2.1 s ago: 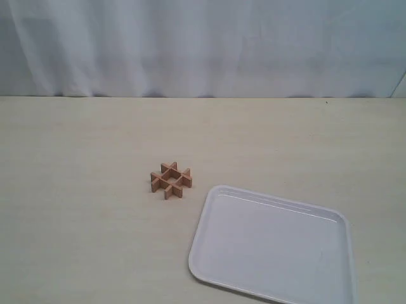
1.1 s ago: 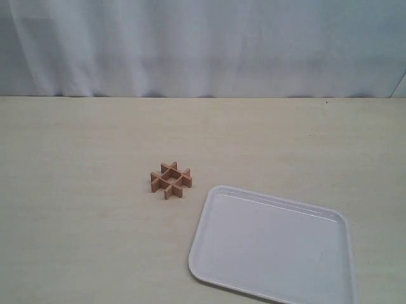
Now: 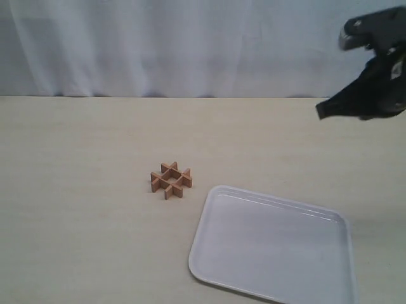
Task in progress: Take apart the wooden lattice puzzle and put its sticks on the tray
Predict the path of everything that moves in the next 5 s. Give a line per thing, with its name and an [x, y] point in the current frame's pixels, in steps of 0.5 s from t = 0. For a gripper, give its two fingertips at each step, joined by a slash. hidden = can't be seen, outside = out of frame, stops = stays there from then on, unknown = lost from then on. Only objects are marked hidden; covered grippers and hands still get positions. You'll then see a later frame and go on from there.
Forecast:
notched wooden stick: [176, 175] [176, 175] [176, 175] [176, 175] [177, 175] [177, 174] [178, 174] [177, 171] [174, 150] [216, 153] [289, 177]
robot's right gripper: [345, 110]/[348, 109] [269, 172]/[271, 171] [211, 183]/[215, 181] [193, 191]/[205, 182] [187, 185]/[199, 177] [187, 186]/[193, 181] [189, 185]/[191, 183] [188, 183]/[191, 181] [185, 167]/[188, 165] [212, 138]/[214, 136] [304, 192]/[307, 190]

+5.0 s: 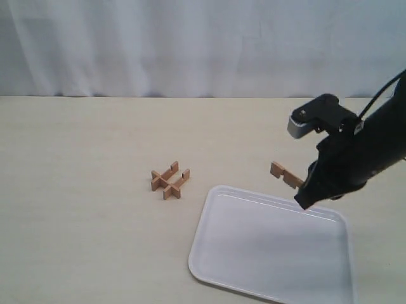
notched wooden stick: [289, 177] [302, 227] [303, 237] stops
notched wooden stick: [166, 184] [166, 184] [166, 184] [166, 184] [166, 184] [166, 184] [166, 184] [166, 184] [165, 185] [161, 169] [197, 158]
notched wooden stick: [176, 184] [176, 184] [176, 184] [176, 184] [176, 184] hidden hidden [176, 184] [176, 185] [182, 190] [183, 192]
robot's right gripper: [304, 192]/[307, 190] [319, 240]/[321, 237] [314, 257]/[326, 245] [270, 196]/[290, 187] [173, 196]/[192, 180] [168, 198]/[186, 185] [168, 199]/[183, 184] [169, 193]/[180, 182] [174, 190]/[176, 188] [171, 176]/[174, 173] [211, 167]/[213, 165]

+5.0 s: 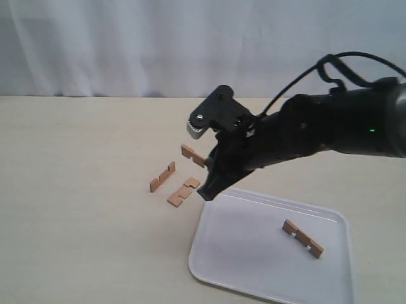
notched wooden stick: [197, 158] [253, 219] [265, 223] [262, 231] [259, 243] stops
robot's right gripper: [211, 167]/[213, 165] [265, 227]/[267, 225] [273, 231]/[276, 229] [271, 238]/[280, 232] [260, 216]/[280, 205] [228, 195]/[269, 170] [140, 186]/[185, 163] [133, 186]/[181, 172] [136, 178]/[181, 167] [140, 186]/[180, 178] [158, 185]/[163, 184]

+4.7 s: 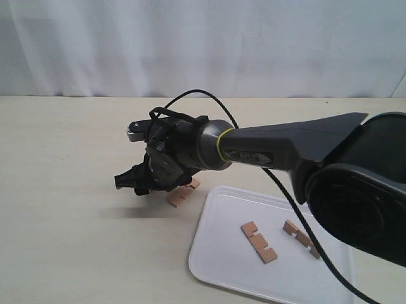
notched wooden stick: hidden hidden hidden [269, 199] [275, 213] [276, 227] stops
robot's right gripper: [145, 187]/[174, 181] [161, 179]/[165, 179] [199, 159]/[202, 157] [277, 213]/[281, 211] [282, 227]/[286, 225] [269, 232]/[292, 221] [245, 205]/[270, 194] [173, 190]/[210, 182] [159, 198]/[195, 195] [169, 190]/[203, 186] [173, 186]/[192, 183]

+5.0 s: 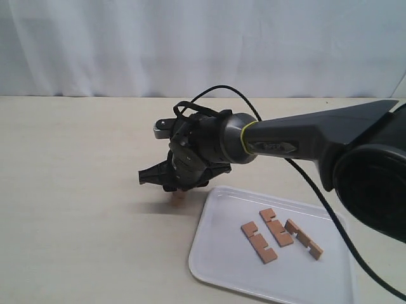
notched wooden stick: [180, 191] [178, 175] [204, 181] [231, 203] [233, 230] [234, 252] stops
robot's right gripper: [173, 186]/[192, 183] [172, 178]/[187, 176] [191, 158]/[207, 152] [229, 212]/[244, 203] [219, 238]/[234, 229] [207, 219]/[236, 205] [231, 189]/[234, 188] [302, 172]/[305, 171] outside outside outside

